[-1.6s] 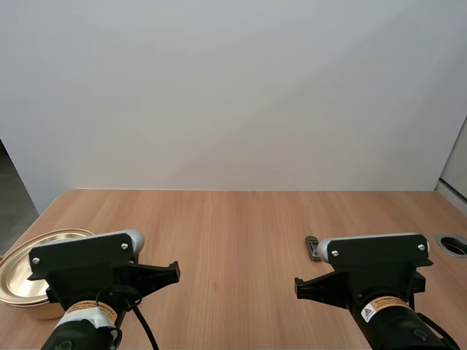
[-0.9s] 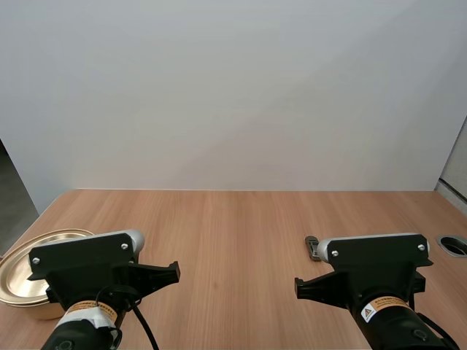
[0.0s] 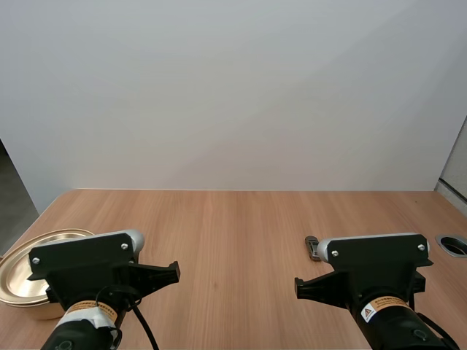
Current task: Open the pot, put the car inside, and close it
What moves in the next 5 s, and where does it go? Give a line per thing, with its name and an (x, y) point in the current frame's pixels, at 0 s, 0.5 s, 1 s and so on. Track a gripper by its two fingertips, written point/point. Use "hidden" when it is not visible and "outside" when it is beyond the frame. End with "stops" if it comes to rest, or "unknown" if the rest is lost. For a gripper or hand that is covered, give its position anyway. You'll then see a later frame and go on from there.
robot's left gripper: (135, 251)/(135, 251) (135, 251)/(135, 251) (82, 193)/(82, 193) (69, 188)/(69, 188) (44, 167)/(44, 167) (47, 167)/(47, 167) (40, 177)/(40, 177) (24, 209)/(55, 212) (42, 234)/(74, 237) (25, 234)/(58, 239) (26, 253)/(59, 256)
robot's right gripper: (340, 259)/(340, 259) (339, 259)/(339, 259) (359, 199)/(359, 199) (360, 208)/(360, 208) (357, 212)/(357, 212) (352, 212)/(352, 212) (344, 213)/(344, 213) stops

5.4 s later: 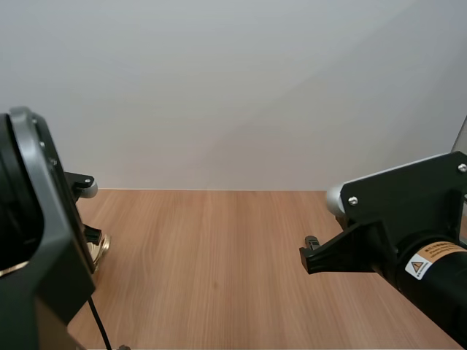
gold pot lid with black knob: (50, 261) (48, 256) (47, 254) (49, 226) (54, 181) (75, 132) (150, 73) (175, 27) (159, 17) (142, 8) (129, 0)
gold pot with two handles: (50, 271) (49, 266) (48, 265) (52, 264) (59, 264) (65, 264) stops
robot's left gripper: (41, 253)/(71, 256) (36, 237)/(66, 242) (34, 238)/(63, 243) (38, 242)/(56, 244) (55, 227)/(72, 228) (54, 119)/(75, 119) (145, 65)/(167, 68) outside outside outside outside
robot's right gripper: (342, 213)/(342, 213) (342, 213)/(342, 213) (342, 213)/(342, 213) (342, 213)/(342, 213) (342, 213)/(342, 213) (352, 181)/(352, 181) (326, 169)/(326, 169) (293, 203)/(323, 196) (300, 212)/(328, 208) (304, 232)/(330, 228) (304, 246)/(328, 241)

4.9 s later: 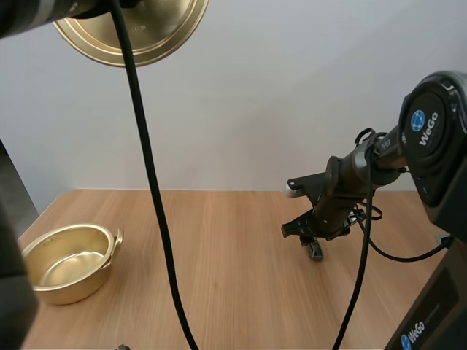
gold pot lid with black knob: (129, 0) (129, 0) (102, 0) (75, 0) (47, 0) (47, 0) (47, 0) (44, 11) (36, 37) (27, 63) (39, 143)
gold pot with two handles: (65, 264) (65, 264) (66, 277) (68, 290) (69, 303) (69, 303) (69, 303) (69, 298) (67, 284) (66, 271) (66, 265)
small gray toy car: (314, 249) (315, 246) hidden hidden hidden hidden hidden hidden hidden (77, 265) (77, 265)
robot's left gripper: outside outside outside outside outside outside outside outside outside outside (5, 142)/(31, 141)
robot's right gripper: (304, 243)/(328, 239) (309, 247)/(323, 243) (283, 182)/(296, 178) (177, 194)/(188, 186) (42, 234)/(56, 223) (51, 244)/(62, 232) (68, 263)/(77, 251) (69, 260)/(78, 247) (66, 234)/(68, 231) (109, 168)/(109, 168) (225, 100)/(225, 100)

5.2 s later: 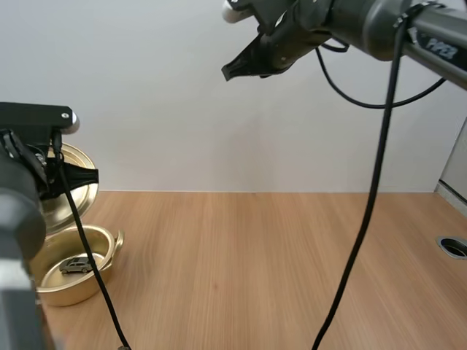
gold pot lid with black knob: (49, 189) (59, 225) (65, 242) (70, 251) stops
robot's left gripper: (25, 177)/(47, 176) (49, 223)/(67, 223) (57, 238)/(74, 238) (65, 237)/(81, 237) (68, 241)/(84, 241) (54, 237)/(93, 237) (52, 187)/(97, 184) (80, 112)/(134, 119) (110, 86)/(172, 90) (101, 81)/(164, 87) (114, 102)/(177, 112)
robot's right gripper: (252, 68)/(252, 68) (267, 37)/(267, 37) (270, 40)/(270, 40) (270, 40)/(270, 40) (270, 40)/(270, 40) (274, 40)/(274, 40) (284, 39)/(284, 39) (291, 24)/(291, 24) (281, 12)/(281, 12) (328, 11)/(328, 11) (400, 19)/(400, 19)

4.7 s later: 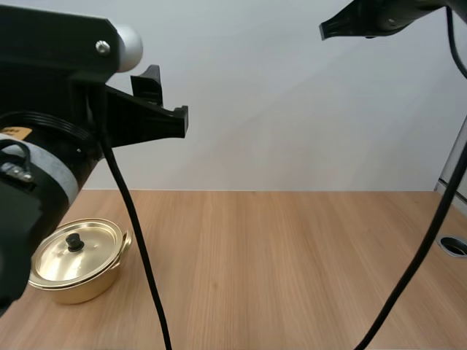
robot's left gripper: (84, 69)/(152, 77) (121, 153)/(180, 164) (107, 202)/(158, 202) (89, 248)/(137, 241) (93, 256)/(139, 246) (95, 256)/(141, 246) (117, 251)/(118, 251) stops
robot's right gripper: (370, 19)/(370, 19) (399, 27)/(399, 27) (353, 165)/(353, 165) (338, 206)/(338, 206) (338, 233)/(338, 233) (346, 220)/(346, 220) (345, 219)/(345, 219) (347, 234)/(347, 234) (349, 246)/(349, 246) (345, 261)/(345, 261) (345, 259)/(345, 259)

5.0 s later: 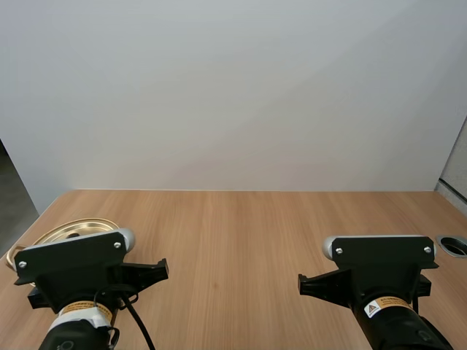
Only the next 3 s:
robot's right gripper: (345, 259)/(345, 259) (347, 259)/(347, 259) (347, 259)/(347, 259) (353, 260)/(353, 260) (351, 260)/(351, 260) (334, 260)/(334, 260) (334, 260)/(334, 260)

